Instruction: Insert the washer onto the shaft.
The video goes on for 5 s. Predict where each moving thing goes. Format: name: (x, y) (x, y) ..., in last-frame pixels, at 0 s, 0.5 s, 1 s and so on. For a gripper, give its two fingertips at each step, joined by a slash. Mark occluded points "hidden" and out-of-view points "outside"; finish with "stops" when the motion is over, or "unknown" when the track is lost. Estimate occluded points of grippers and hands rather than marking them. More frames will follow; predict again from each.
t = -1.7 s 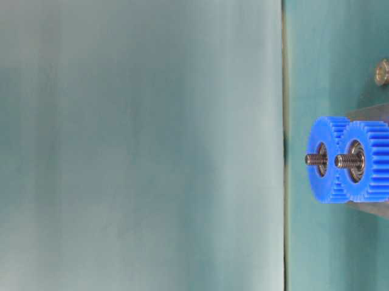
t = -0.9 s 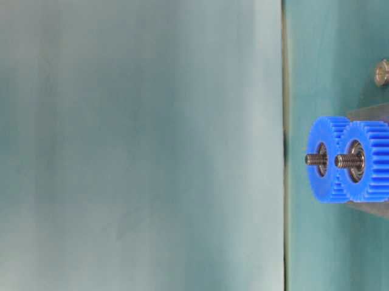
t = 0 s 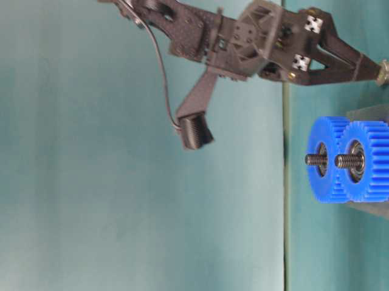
metal washer: (383, 73) (384, 73) (385, 71) (384, 67) (323, 95) (296, 143) (301, 158) (307, 158) (308, 160) (314, 160) (320, 159)
robot's right gripper: (376, 79)/(344, 77) outside/(360, 84) outside/(371, 79) (387, 72)/(374, 71) (299, 108)/(291, 105) (291, 168)/(284, 163) (302, 173)/(294, 168) (305, 175)/(297, 170) (307, 177)/(298, 172) (310, 182)/(292, 166) (264, 130)/(252, 123)

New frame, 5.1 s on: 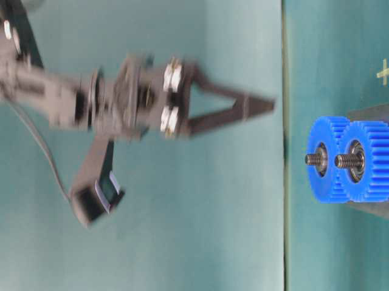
metal washer: hidden hidden hidden hidden hidden hidden (305, 122) (317, 144) (327, 159) (336, 161) (348, 161)
robot's right gripper: (273, 109)/(259, 106) outside/(353, 60) outside outside outside outside (322, 86)/(311, 87) (323, 156)/(309, 155) (333, 166)/(319, 164) (341, 170)/(326, 167) (349, 170)/(333, 168)

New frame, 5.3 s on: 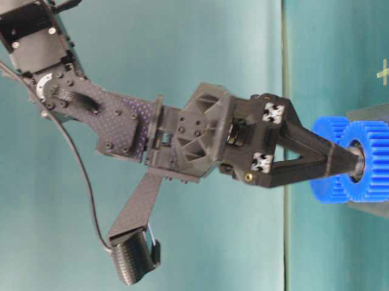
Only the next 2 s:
robot's right gripper: (356, 173)/(326, 168) (354, 173)/(320, 168) (265, 170)/(249, 164) (233, 95)/(227, 97) (197, 48)/(197, 48)

